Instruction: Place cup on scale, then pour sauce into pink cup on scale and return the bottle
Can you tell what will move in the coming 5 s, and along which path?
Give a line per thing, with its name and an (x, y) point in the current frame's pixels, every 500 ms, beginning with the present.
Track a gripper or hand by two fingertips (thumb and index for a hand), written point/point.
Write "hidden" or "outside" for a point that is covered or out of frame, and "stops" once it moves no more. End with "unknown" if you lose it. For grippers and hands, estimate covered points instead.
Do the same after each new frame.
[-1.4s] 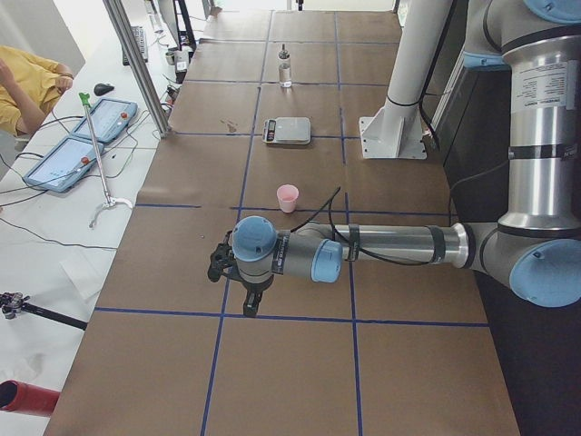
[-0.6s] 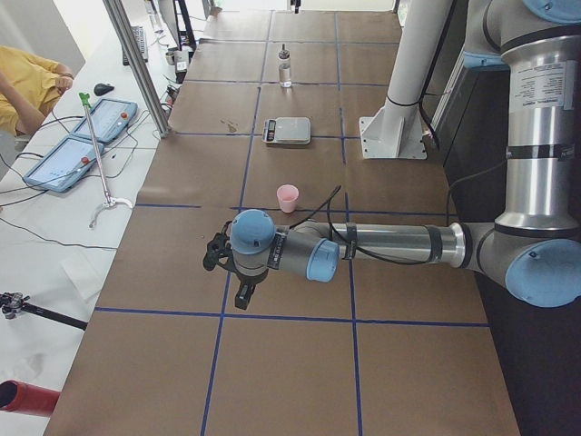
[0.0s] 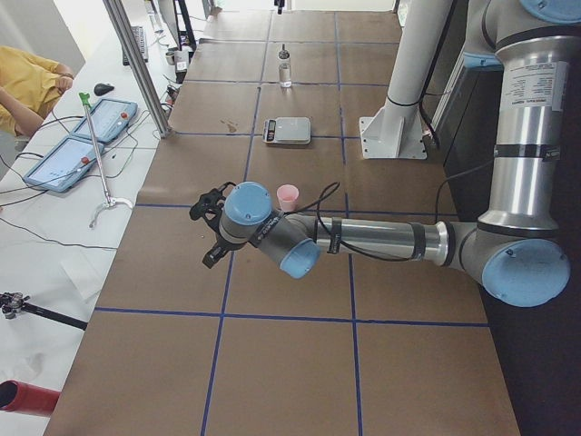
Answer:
pink cup: (288, 198) (288, 198) (288, 198) (288, 198) (288, 198) (288, 198) (288, 198) (287, 175) (285, 147) (284, 119) (287, 118)
robot's left gripper: (213, 259)/(236, 237) (201, 239)/(227, 220) (227, 214)/(247, 194) (264, 212)/(275, 191) (285, 212)/(289, 194) (287, 211)/(289, 196) (288, 205)/(289, 202) (286, 195)/(286, 195) (277, 149)/(277, 149) (286, 120)/(286, 120) (292, 118)/(292, 117)

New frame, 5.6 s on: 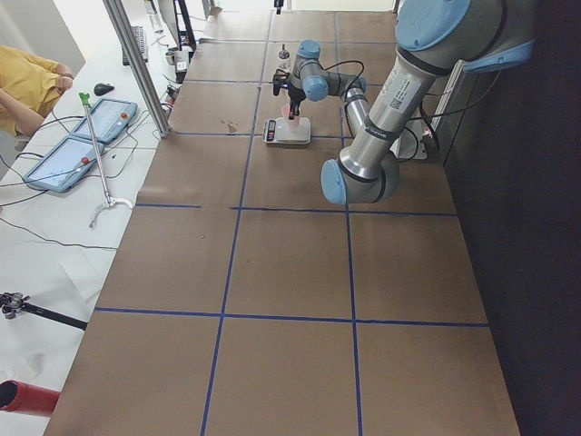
robot's left gripper: (292, 119)/(292, 119) (292, 122)/(292, 119) (291, 123)/(291, 114) (263, 126)/(268, 110) (236, 151)/(243, 134) (216, 204)/(228, 184) (227, 289)/(241, 261) (248, 303)/(259, 272) stops
robot's right gripper: (279, 17)/(277, 11) (279, 17)/(277, 11) (279, 17)/(277, 10) (281, 14)/(280, 8) (295, 21)/(295, 16) (308, 42)/(309, 36) (315, 66)/(316, 57) (308, 74)/(308, 65) (299, 78)/(299, 70) (295, 77)/(295, 68) (293, 77)/(292, 68)

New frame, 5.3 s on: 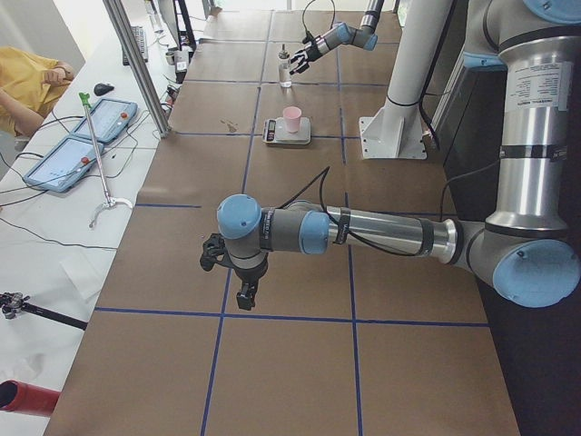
clear glass sauce bottle: (285, 68) (285, 68) (285, 68) (284, 66) (283, 61) (282, 58) (280, 55) (281, 62) (282, 72) (283, 82) (282, 83)
human hand on the right: (48, 74)/(45, 80) (51, 78)/(48, 84) (54, 82)/(51, 88) (56, 84)/(53, 89) (57, 83)/(54, 89) stops
robot's right gripper: (291, 76)/(290, 66) (288, 75)/(288, 65) (284, 77)/(284, 67) (282, 75)/(282, 66) (280, 72)/(280, 65) (279, 64)/(278, 56) (277, 63)/(275, 54) (276, 69)/(272, 58) (274, 82)/(270, 68) (281, 92)/(277, 78) (278, 90)/(274, 78)

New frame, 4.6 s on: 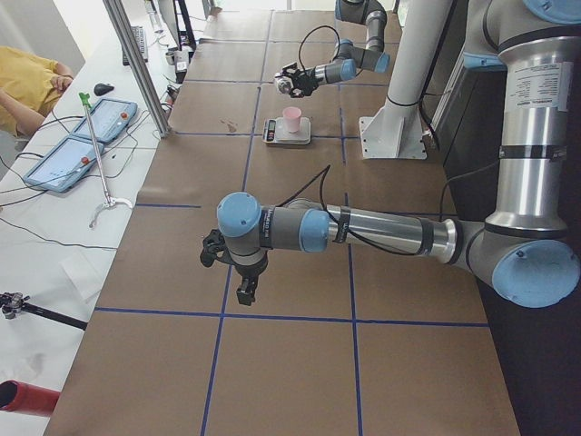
clear glass sauce bottle: (283, 84) (282, 82) (281, 80) (281, 80) (281, 79) (281, 79) (282, 79) (284, 78) (290, 76) (294, 73) (294, 73)
human hand on the left: outside outside outside outside outside outside outside (23, 58)/(10, 48) (15, 56)/(5, 50) (9, 57)/(2, 54) (7, 65)/(1, 64)
human hand on the right: (55, 80)/(53, 85) (56, 79)/(53, 85) (57, 78)/(54, 84) (57, 78)/(54, 84) (55, 78)/(53, 84) (43, 74)/(39, 72) (30, 69)/(25, 60) (18, 65)/(13, 52) (12, 60)/(5, 54) (7, 58)/(0, 58) (6, 65)/(0, 64)
robot's right gripper: (281, 93)/(277, 80) (277, 88)/(273, 76) (275, 81)/(272, 70) (275, 80)/(272, 69) (274, 79)/(271, 69) (274, 79)/(272, 69) (275, 81)/(273, 69) (281, 86)/(278, 72) (288, 86)/(285, 74) (291, 80)/(290, 73) (292, 78)/(291, 71)

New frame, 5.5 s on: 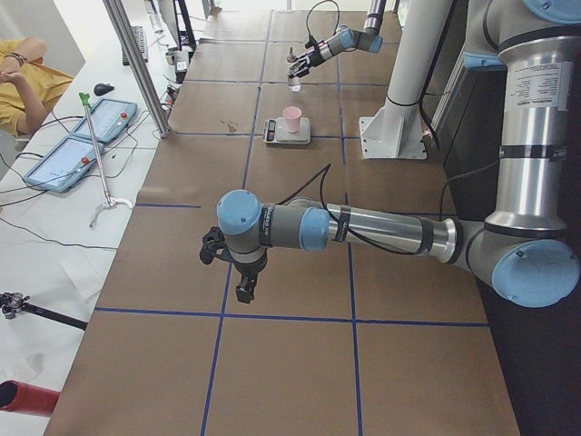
robot's right gripper: (290, 79)/(290, 71) (289, 77)/(290, 70) (290, 78)/(290, 70) (290, 78)/(290, 70) (291, 79)/(291, 68) (291, 79)/(291, 68) (291, 77)/(292, 66) (296, 80)/(295, 69) (307, 78)/(306, 68) (313, 73)/(310, 63) (306, 65)/(303, 55)

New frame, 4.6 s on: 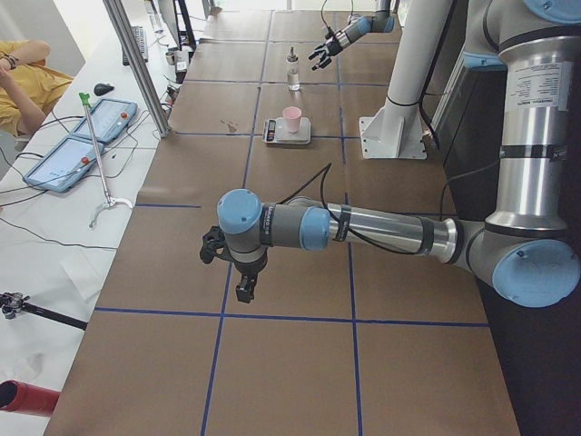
human hand on the left: outside outside outside (43, 49)/(34, 46) (65, 55)/(63, 53) (83, 62)/(86, 60) (84, 73)/(87, 71) (86, 81)/(88, 79) (87, 82)/(90, 81) stops
human hand on the right: (2, 70)/(0, 67) (13, 63)/(9, 60) (25, 55)/(18, 52) (39, 50)/(31, 47) (62, 53)/(62, 53) (81, 57)/(87, 58) (87, 59)/(93, 61) (93, 60)/(99, 63) (97, 60)/(103, 63) (101, 60)/(108, 63) (103, 60)/(110, 63)
robot's left gripper: (251, 296)/(262, 265) (251, 296)/(262, 265) (251, 296)/(262, 265) (251, 297)/(262, 266) (252, 299)/(262, 268) (255, 303)/(265, 272) (256, 303)/(266, 272) (257, 305)/(267, 274) (260, 311)/(269, 279) (266, 318)/(274, 285) (266, 318)/(274, 286)
robot's right gripper: (313, 72)/(310, 62) (303, 62)/(300, 52) (294, 40)/(291, 31) (288, 12)/(285, 4) (292, 5)/outside (306, 9)/(306, 1) (307, 8)/(307, 1) (308, 8)/(308, 1) (307, 10)/(306, 2) (306, 13)/(305, 5) (306, 14)/(304, 6)

